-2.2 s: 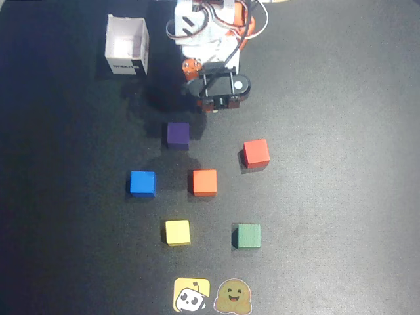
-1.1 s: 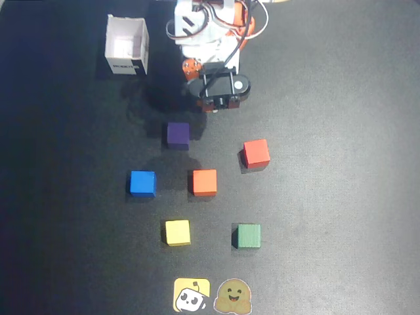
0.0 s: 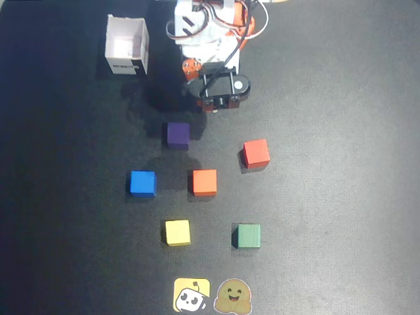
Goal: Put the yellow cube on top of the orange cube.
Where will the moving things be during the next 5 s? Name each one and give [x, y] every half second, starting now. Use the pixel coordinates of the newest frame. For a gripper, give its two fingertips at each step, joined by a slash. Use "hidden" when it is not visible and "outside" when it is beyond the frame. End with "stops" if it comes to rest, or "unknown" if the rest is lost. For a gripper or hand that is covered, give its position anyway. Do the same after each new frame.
gripper: [211, 108]/[210, 108] [211, 108]/[210, 108] [208, 108]/[208, 108] [207, 110]/[207, 110] [207, 115]/[206, 115] [201, 159]/[200, 159] [186, 207]/[175, 204] [185, 224]/[161, 218] [193, 227]/[169, 221] [194, 225]/[171, 219] [195, 223]/[178, 219]

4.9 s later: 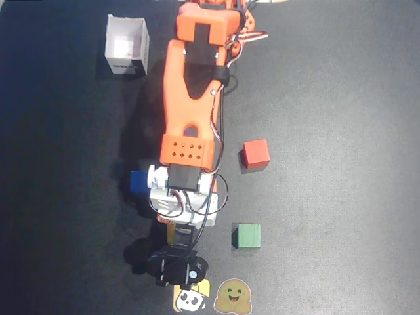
yellow cube: [180, 234] [177, 232] [175, 228] [179, 213] [187, 197] [195, 185] [204, 173] stops
gripper: [195, 223]/[175, 218] [191, 222]/[177, 218] [190, 215]/[177, 211] [190, 208]/[176, 204] [202, 179]/[187, 176] [211, 171]/[197, 168] [215, 164]/[201, 161] [216, 165]/[202, 162] [216, 166]/[202, 163] [216, 165]/[202, 162] [216, 166]/[197, 162]

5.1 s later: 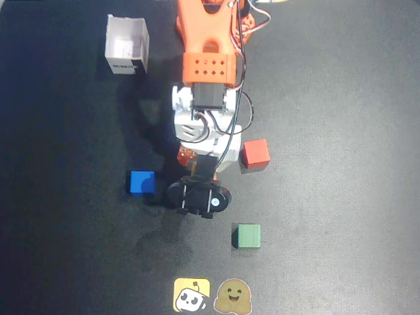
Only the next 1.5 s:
gripper: [216, 167]/[195, 162] [216, 170]/[194, 165] [217, 151]/[212, 150] [212, 114]/[211, 114]

